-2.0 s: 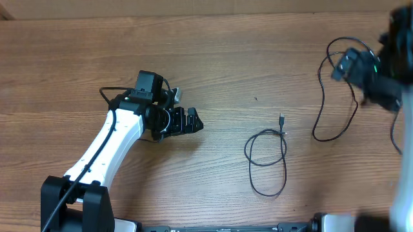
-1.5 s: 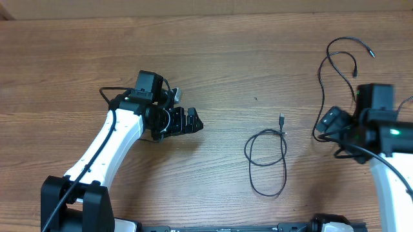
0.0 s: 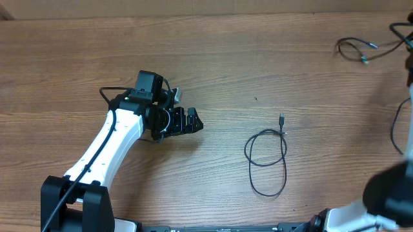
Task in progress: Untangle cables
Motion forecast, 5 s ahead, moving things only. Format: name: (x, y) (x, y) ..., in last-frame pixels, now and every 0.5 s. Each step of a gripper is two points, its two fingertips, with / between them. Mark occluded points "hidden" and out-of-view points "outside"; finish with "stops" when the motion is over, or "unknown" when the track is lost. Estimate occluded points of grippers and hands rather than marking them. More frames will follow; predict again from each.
long black cable with silver plugs: (377, 50) (370, 58) (368, 68) (371, 76) stops
short thin black cable: (267, 155) (267, 155) (267, 155) (267, 155) (267, 155) (267, 155) (267, 155) (267, 155) (266, 153) (268, 142) (283, 117)
robot's left gripper: (177, 132)/(202, 126) (177, 132)/(202, 126) (177, 132)/(202, 126) (177, 132)/(202, 126) (177, 132)/(202, 126) (177, 132)/(202, 126) (161, 155)/(189, 148) (142, 163)/(175, 170) (128, 181)/(164, 193) stops
robot's right gripper: outside (355, 58)/(378, 76) outside (376, 23)/outside (386, 88)/outside (319, 133)/(352, 157) (279, 166)/(302, 186) (274, 162)/(295, 182) (274, 180)/(283, 193) (274, 156)/(274, 156) (314, 94)/(314, 94)

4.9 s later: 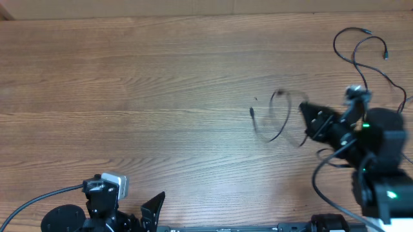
short thin black cable: (281, 117) (289, 117) (296, 116) (304, 114) (312, 106) (321, 94) (312, 89) (308, 61) (308, 54) (304, 61) (301, 63)
robot's right gripper: (304, 105)/(304, 105) (353, 74)/(353, 74) (356, 41)/(356, 41) (324, 34)/(324, 34) (389, 6)/(389, 6) (402, 42)/(402, 42) outside outside (338, 45)/(338, 45) (313, 39)/(313, 39) (312, 57)/(333, 53)

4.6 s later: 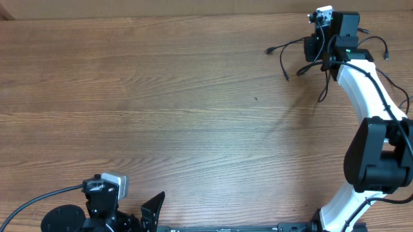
short thin black cable: (303, 62) (300, 64) (297, 66) stops
robot's right gripper: (314, 40)/(314, 40) (305, 60)/(335, 55) (301, 61)/(332, 56) (280, 12)/outside (253, 39)/(298, 13) (256, 62)/(298, 32) (304, 90)/(356, 68) (324, 132)/(385, 108) (339, 203)/outside outside outside

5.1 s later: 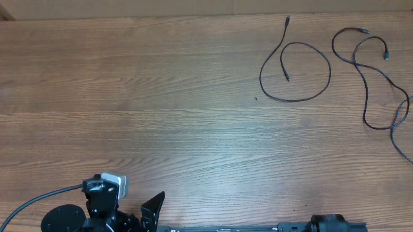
robot's left gripper: (128, 181)/(163, 193) (128, 181)/(163, 193) (128, 181)/(163, 193) (128, 181)/(163, 193) (128, 181)/(163, 193) (128, 181)/(163, 193) (128, 181)/(163, 193) (128, 181)/(163, 193) (126, 171)/(162, 184) (124, 174)/(161, 185) (120, 196)/(157, 208)
robot's right gripper: outside outside (321, 196)/(389, 175) (308, 140)/(353, 125) (295, 130)/(331, 120) (291, 132)/(324, 125) stops

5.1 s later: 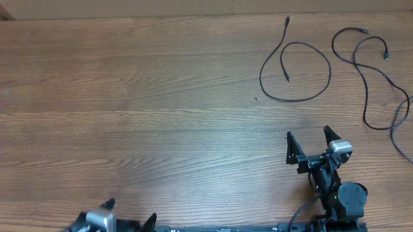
robot's left gripper: (117, 201)/(155, 214) (116, 219)/(154, 230) (102, 188)/(145, 201) (111, 140)/(150, 147) (125, 134)/(158, 139) (122, 136)/(155, 138) (122, 136)/(156, 138) (125, 139)/(157, 141) (124, 139)/(157, 141) (120, 135)/(154, 137) (120, 135)/(154, 137)

